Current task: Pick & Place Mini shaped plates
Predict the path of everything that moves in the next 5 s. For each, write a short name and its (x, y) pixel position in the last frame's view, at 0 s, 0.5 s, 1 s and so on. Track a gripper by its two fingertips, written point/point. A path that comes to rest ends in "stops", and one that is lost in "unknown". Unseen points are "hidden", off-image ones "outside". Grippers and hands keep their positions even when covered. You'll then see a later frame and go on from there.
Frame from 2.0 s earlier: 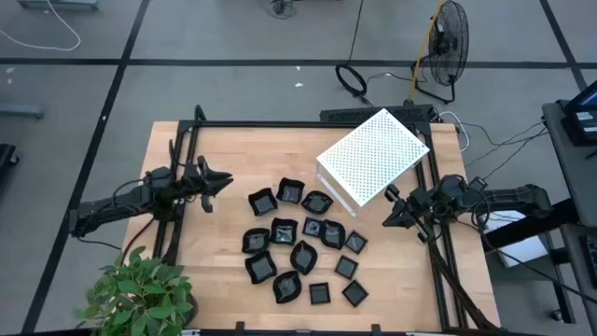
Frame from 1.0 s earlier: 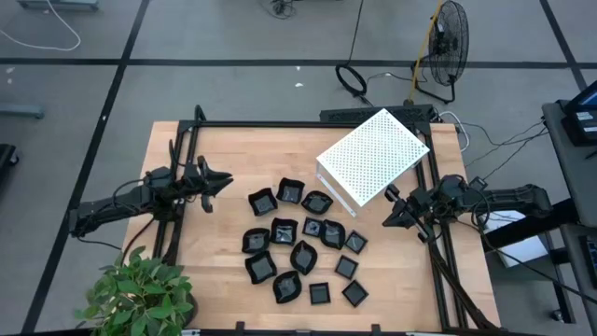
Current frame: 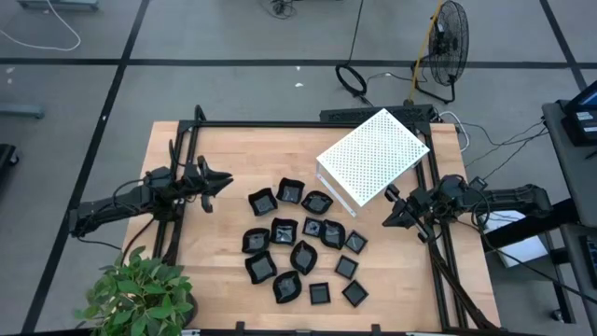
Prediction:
robot's right gripper: (381, 227)/(381, 227) (381, 227)/(381, 227) (381, 227)/(381, 227) (382, 222)/(382, 222) (380, 203)/(380, 203) (379, 202)/(376, 197) (353, 236)/(350, 222) (350, 243)/(356, 232) (360, 233)/(367, 224) (357, 237)/(363, 229) (359, 236)/(361, 233)

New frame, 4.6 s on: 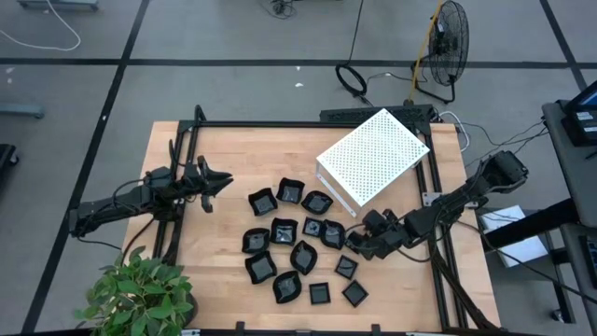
small black square plate: (355, 242) (355, 242) (355, 242) (355, 241) (354, 188) (377, 144) (386, 137) stops
robot's right gripper: (358, 238)/(363, 231) (360, 235)/(361, 233) (359, 236)/(359, 236) (359, 234)/(359, 234) (360, 180)/(360, 180) (387, 136)/(387, 136) (394, 135)/(394, 135) (394, 135)/(396, 135) (358, 160)/(359, 151) (337, 246)/(337, 231) (345, 266)/(348, 255)

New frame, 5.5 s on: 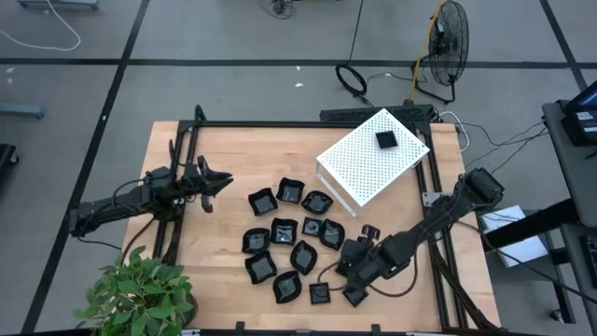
small black square plate: (346, 267) (346, 267) (346, 267) (347, 266) (347, 266) (345, 259) (343, 252) (358, 209) (387, 149) (394, 133) (390, 136)
robot's right gripper: (349, 261)/(353, 251) (347, 263)/(350, 253) (348, 262)/(351, 253) (349, 260)/(350, 256) (350, 259)/(350, 258) (350, 259)/(350, 259) (348, 251)/(348, 251) (351, 194)/(352, 194) (393, 137)/(393, 137) (403, 132)/(403, 132) (394, 135)/(394, 135)

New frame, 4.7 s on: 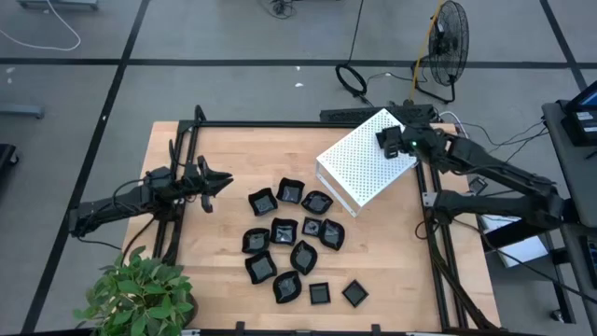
robot's right gripper: (399, 135)/(399, 135) (393, 136)/(394, 136) (386, 136)/(390, 135) (340, 176)/(342, 166) (320, 248)/(320, 235) (355, 287)/(359, 276) (358, 286)/(363, 277) (357, 290)/(361, 281) (360, 291)/(362, 285) (359, 287)/(359, 285) (357, 284)/(357, 283)

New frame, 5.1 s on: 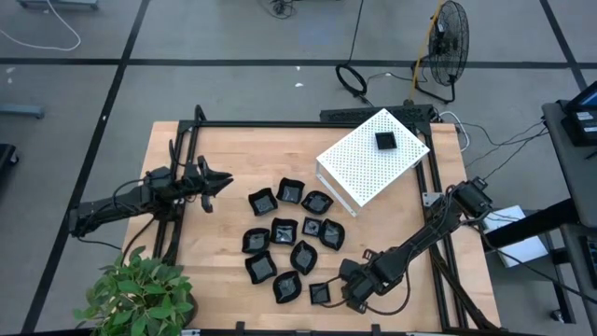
small black square plate: (354, 292) (354, 292) (353, 291) (351, 289) (350, 286) (349, 284) (348, 282) (345, 280) (340, 270) (345, 208) (382, 147)
robot's right gripper: (357, 284)/(357, 283) (357, 284)/(357, 283) (357, 284)/(357, 283) (352, 278)/(352, 278) (346, 267)/(346, 267) (345, 280)/(346, 272) (348, 278)/(349, 273) (348, 276)/(348, 276) (345, 269)/(345, 269) (349, 205)/(349, 205) (393, 142)/(393, 142)

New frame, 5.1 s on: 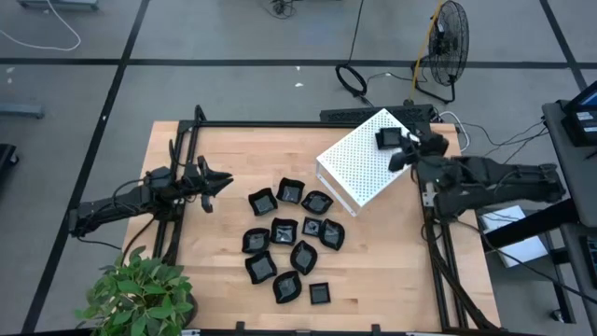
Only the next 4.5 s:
robot's right gripper: (399, 138)/(399, 138) (399, 136)/(399, 136) (393, 137)/(393, 137) (393, 136)/(393, 136) (391, 136)/(394, 135) (374, 136)/(381, 132) (347, 214)/(342, 202) (317, 292)/(316, 277) (319, 292)/(318, 281) (318, 294)/(317, 287)

